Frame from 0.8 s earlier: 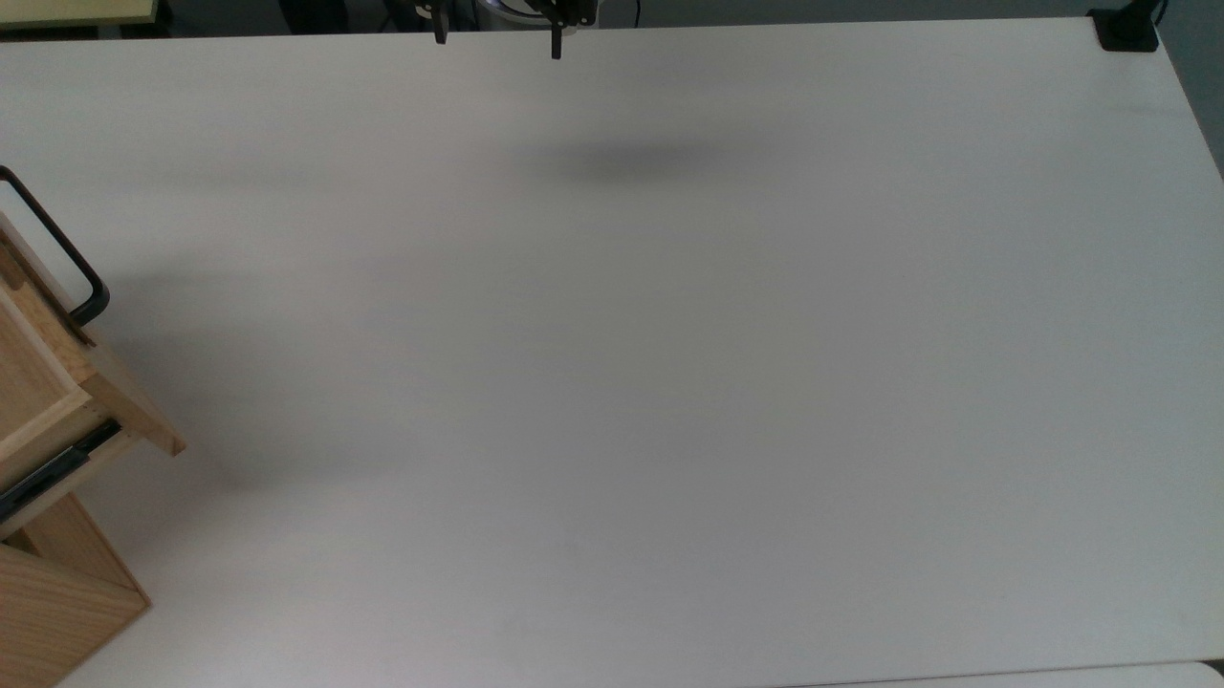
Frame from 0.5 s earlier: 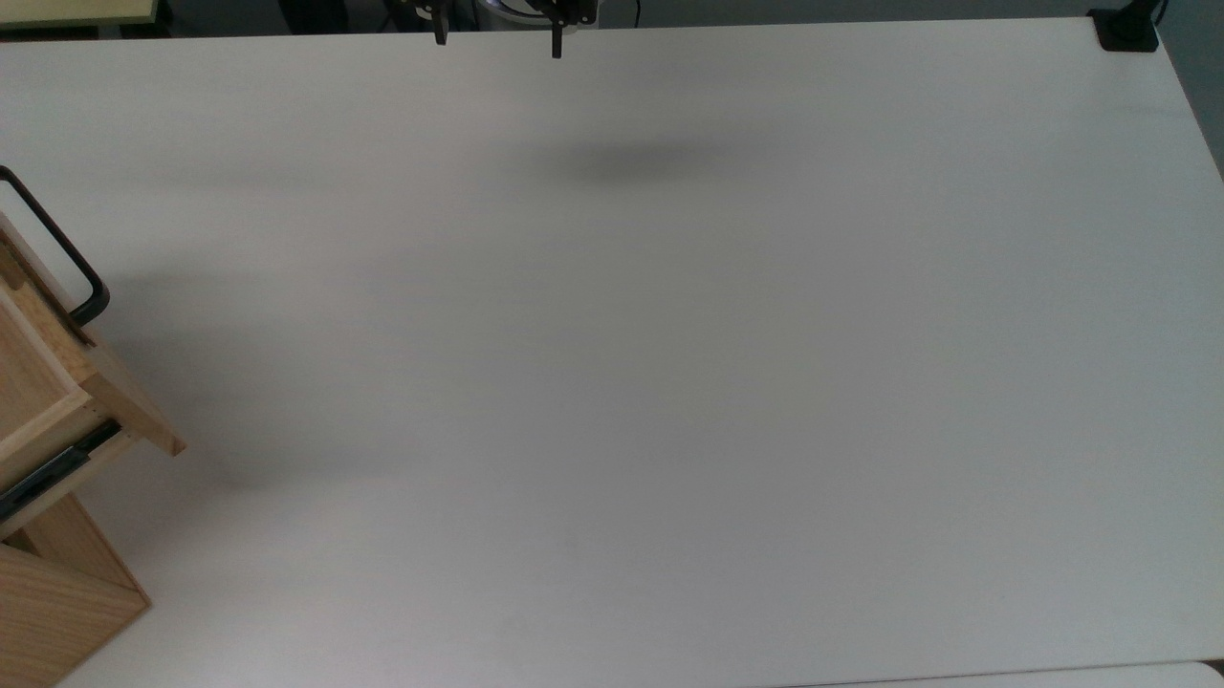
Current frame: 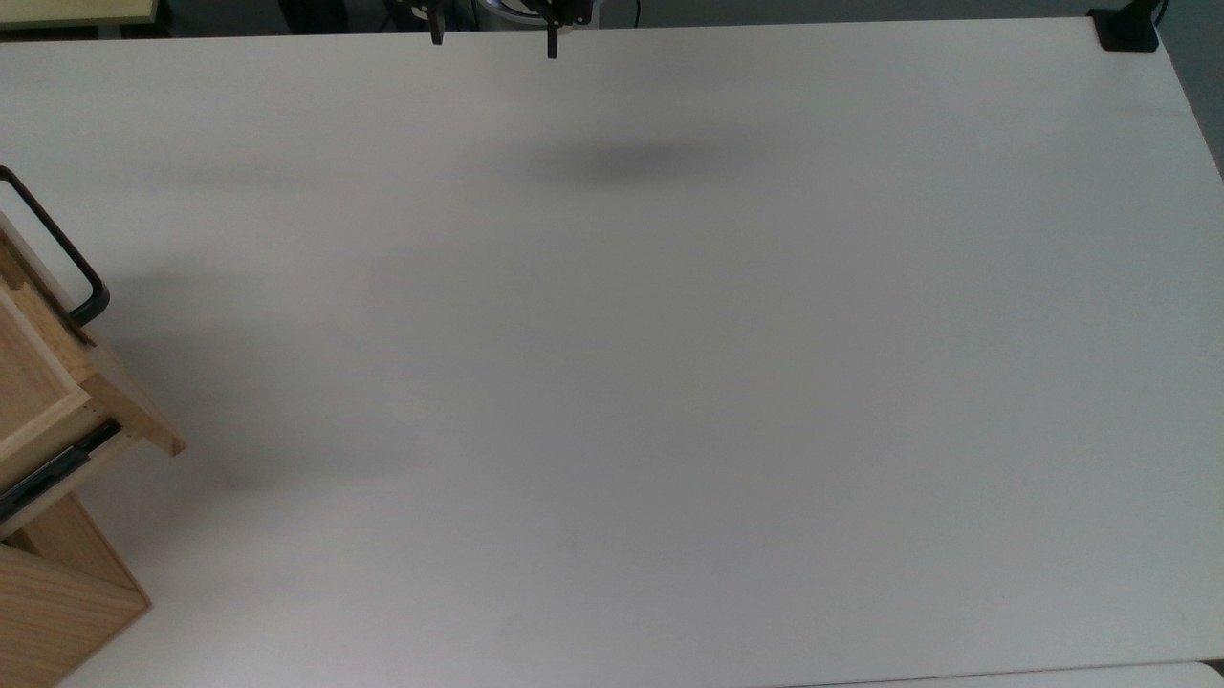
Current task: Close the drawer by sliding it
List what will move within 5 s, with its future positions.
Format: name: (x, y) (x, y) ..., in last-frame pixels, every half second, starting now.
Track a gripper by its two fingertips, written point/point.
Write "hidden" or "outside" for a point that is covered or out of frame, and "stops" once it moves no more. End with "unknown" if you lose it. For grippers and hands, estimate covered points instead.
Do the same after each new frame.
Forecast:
wooden drawer with black handle: (52, 378) (52, 378) (52, 378) (52, 378) (43, 401) (27, 455) (15, 509) stops
gripper: (445, 38)/(549, 52) (477, 51)/(513, 60) (450, 125)/(458, 130) (280, 251)/(286, 256) (136, 296)/(141, 302) outside outside outside (100, 297)/(120, 317) (378, 111)/(466, 133) (448, 27)/(557, 34)

